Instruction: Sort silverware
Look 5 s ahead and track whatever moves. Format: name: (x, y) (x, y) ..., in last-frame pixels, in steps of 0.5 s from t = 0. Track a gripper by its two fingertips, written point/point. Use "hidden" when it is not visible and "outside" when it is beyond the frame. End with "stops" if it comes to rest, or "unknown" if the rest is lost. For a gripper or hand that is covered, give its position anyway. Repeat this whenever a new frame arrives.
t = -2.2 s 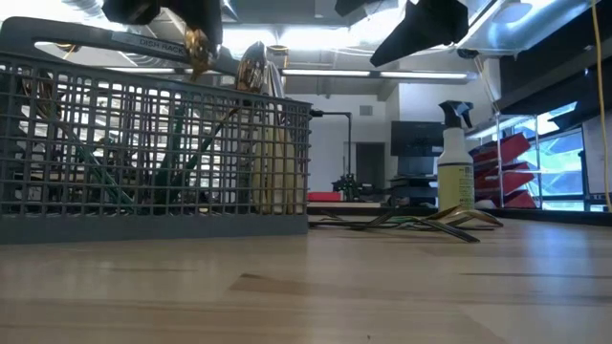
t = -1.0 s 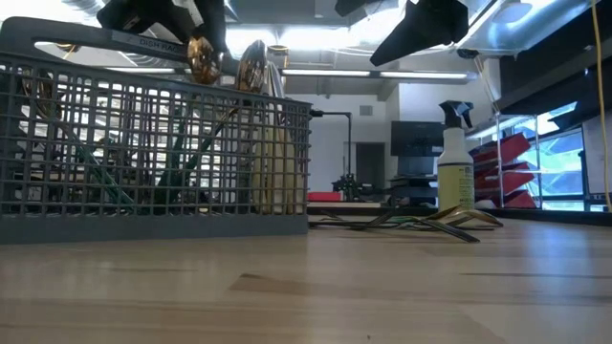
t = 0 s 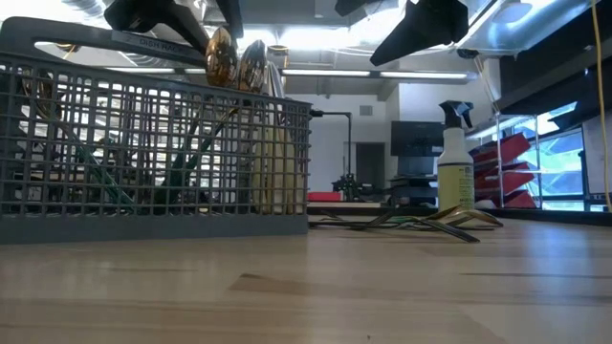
gold spoon with green handle: (195, 122) (201, 124) (211, 129) stops
robot's left gripper: (239, 40)/(216, 58) (243, 35)/(220, 53) (249, 6)/(227, 27) outside outside outside outside outside outside outside outside
robot's right gripper: (338, 18)/(371, 64) (337, 19)/(370, 65) (339, 32)/(372, 74) (360, 102)/(388, 114) (375, 138)/(401, 123) (380, 151)/(395, 130) (383, 163)/(396, 138) (439, 185)/(422, 154) (454, 204)/(431, 176) (452, 217)/(436, 193) (434, 220)/(430, 213)

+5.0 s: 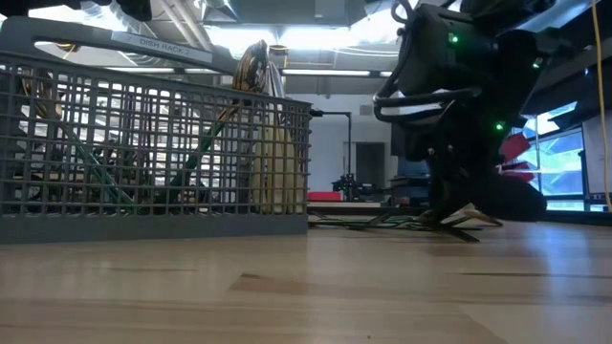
gold spoon with green handle: (419, 219) (413, 198) hidden hidden hidden hidden (282, 11) (282, 9) (276, 4) hidden hidden
robot's right gripper: (434, 220)/(430, 213) (433, 188)/(433, 187) (445, 58)/(445, 58) outside outside outside outside outside outside outside outside

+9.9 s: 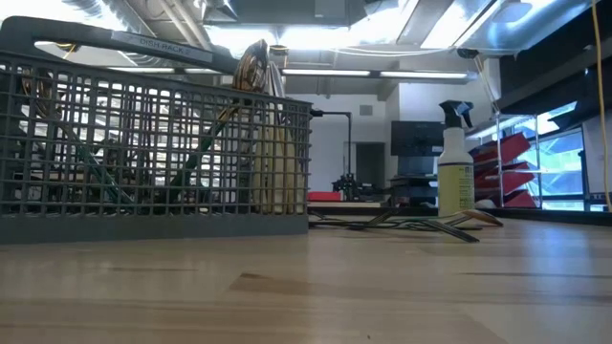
gold spoon with green handle: (211, 129) (211, 129) (211, 129) (211, 129) (211, 129) (211, 129) (211, 129) (220, 128) (232, 128) (256, 128) (272, 129)
gold spoon with green handle: hidden hidden (122, 26) (121, 37) (120, 49) (119, 48) (119, 48) (128, 33) (140, 25) (160, 43) (177, 48)
gray cutlery basket: (145, 141) (145, 141) (145, 141) (145, 141) (145, 141) (145, 141) (145, 141) (150, 140) (155, 138) (166, 136) (174, 136)
robot's left gripper: outside outside (171, 12)/(161, 11) (158, 72)/(143, 74) (96, 95)/(74, 89) outside outside outside outside (32, 117)/outside (61, 111)/(24, 86)

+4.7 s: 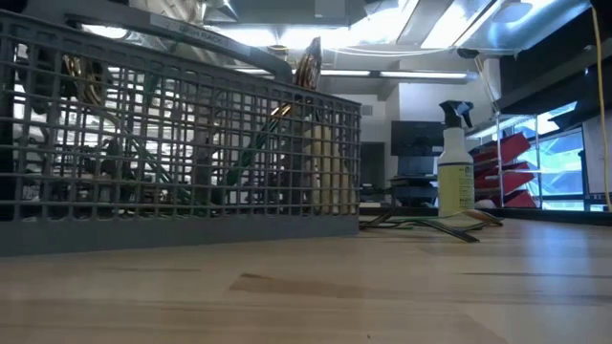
gold spoon with green handle: (266, 128) (275, 129) (277, 129) (277, 129) (277, 129) (277, 129) (277, 129) (287, 130) (298, 131) stops
gold spoon with green handle: (168, 50) (183, 46) (187, 72) (189, 104) (190, 137) (190, 143) (190, 143) (201, 144) (215, 145) (220, 145) (220, 145)
gray cutlery basket: (170, 136) (176, 136) (177, 136) (177, 136) (177, 136) (177, 136) (177, 136) (182, 136) (188, 136) stops
robot's left gripper: (47, 115)/(7, 90) (59, 112)/(21, 86) (57, 111)/(18, 86) (55, 111)/(15, 86) (58, 91)/(15, 61) (127, 20)/(111, 2) outside (239, 19)/(206, 32) (262, 12)/(233, 29) outside outside
robot's right gripper: outside outside outside (220, 19)/(209, 11) outside outside outside outside outside outside (225, 47)/(225, 47)

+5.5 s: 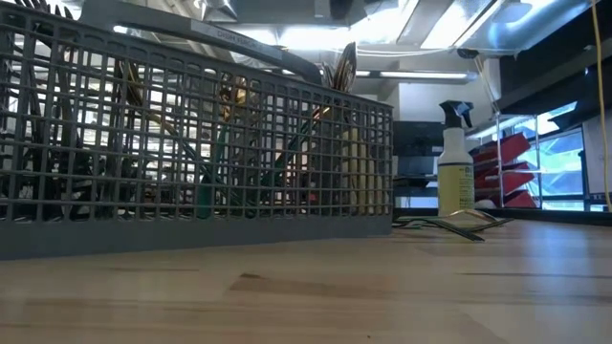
gold spoon with green handle: (220, 145) (220, 145) (220, 145) (217, 145) (216, 146) (214, 146) (206, 135) (182, 123) (158, 129) stops
robot's left gripper: outside outside outside outside outside outside outside outside outside outside (150, 6)/outside
robot's right gripper: outside (221, 34)/(237, 37) (234, 64)/(246, 65) (235, 89)/(246, 86) (241, 80)/(254, 77) (215, 70)/(230, 71) (214, 69)/(220, 70) (198, 54)/(199, 54) (163, 8)/(163, 8) outside (361, 11)/(357, 13)

